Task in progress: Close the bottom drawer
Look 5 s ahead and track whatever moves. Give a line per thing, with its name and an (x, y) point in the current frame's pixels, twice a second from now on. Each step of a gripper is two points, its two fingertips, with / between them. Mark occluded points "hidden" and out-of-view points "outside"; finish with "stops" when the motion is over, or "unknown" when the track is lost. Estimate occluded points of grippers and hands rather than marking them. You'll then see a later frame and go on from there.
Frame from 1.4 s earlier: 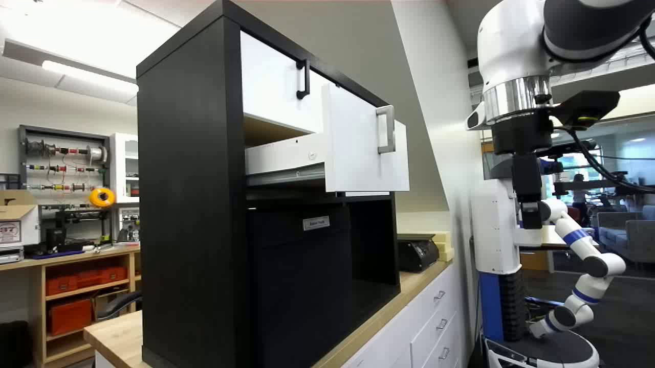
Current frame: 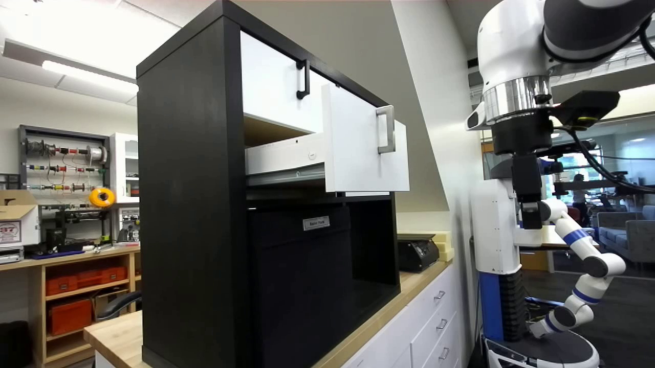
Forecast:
white drawer with silver handle: (342, 144) (342, 144) (342, 144) (342, 144) (342, 144) (342, 144) (342, 144) (341, 144) (336, 145) (325, 149) (310, 154)
gripper: (530, 221)/(532, 229) (529, 221)/(532, 229) (510, 205)/(509, 210) (476, 173)/(467, 172) (443, 147)/(427, 142) (420, 137)/(399, 130) (402, 135)/(387, 130) (391, 130)/(386, 129) (387, 130)/(383, 129) (364, 134)/(360, 133) (334, 140)/(330, 140)

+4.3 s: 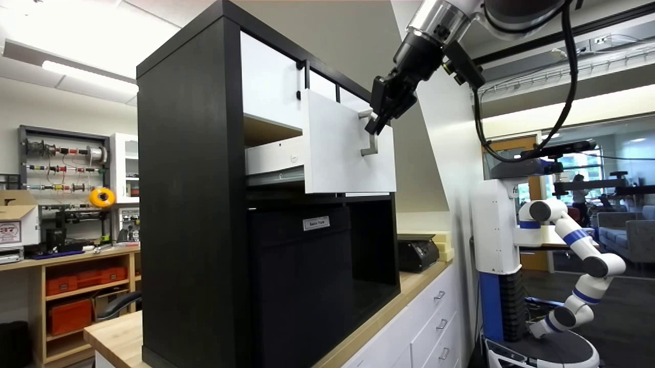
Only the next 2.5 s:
white drawer with silver handle: (330, 147) (315, 152) (301, 157) (294, 159) stops
gripper: (374, 132)/(370, 131) (343, 138)/(339, 137) (317, 144)/(313, 144) (314, 142)/(301, 141) (325, 136)/(299, 134) (353, 149)/(327, 151)

